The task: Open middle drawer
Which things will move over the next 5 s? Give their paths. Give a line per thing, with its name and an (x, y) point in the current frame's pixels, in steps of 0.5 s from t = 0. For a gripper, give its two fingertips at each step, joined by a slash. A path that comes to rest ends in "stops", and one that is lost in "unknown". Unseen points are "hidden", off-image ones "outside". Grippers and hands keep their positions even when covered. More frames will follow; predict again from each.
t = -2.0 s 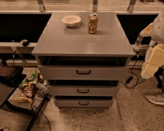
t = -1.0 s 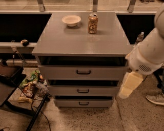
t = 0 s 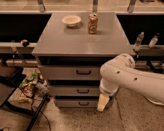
gray drawer with black handle: (84, 89) (84, 89) (84, 89) (84, 89) (84, 89) (84, 89) (84, 89) (83, 91) (83, 93) stops
robot gripper: (100, 110)/(105, 80) (100, 110)/(105, 81) (97, 112)/(102, 85) (97, 113)/(102, 90) (98, 110)/(102, 91) (98, 106)/(101, 88) (97, 103)/(101, 87) (99, 100)/(100, 93) (100, 99)/(101, 96) stops

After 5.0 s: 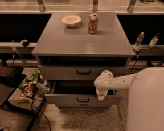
gray drawer with black handle: (83, 94) (83, 93) (83, 92) (83, 93) (83, 95) (83, 97) (83, 99) (83, 99) (83, 102) (83, 103) (83, 103)
robot gripper: (100, 100)/(101, 97) (101, 104)/(102, 95) (101, 108)/(103, 93) (102, 111)/(104, 94) (104, 113)/(106, 100) (105, 110)/(106, 104) (106, 110)/(106, 107) (106, 112)/(106, 109) (108, 116)/(108, 113) (109, 119)/(109, 116) (110, 120)/(110, 117)

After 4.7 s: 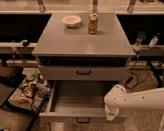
gray drawer with black handle: (83, 103) (83, 103) (83, 104) (83, 104) (83, 104) (83, 104) (83, 106) (83, 108) (83, 113) stops
robot gripper: (110, 120)/(110, 117) (110, 121)/(110, 117) (111, 121)/(111, 118) (111, 123)/(111, 117) (110, 128)/(112, 113) (111, 130)/(114, 113) outside outside outside outside outside

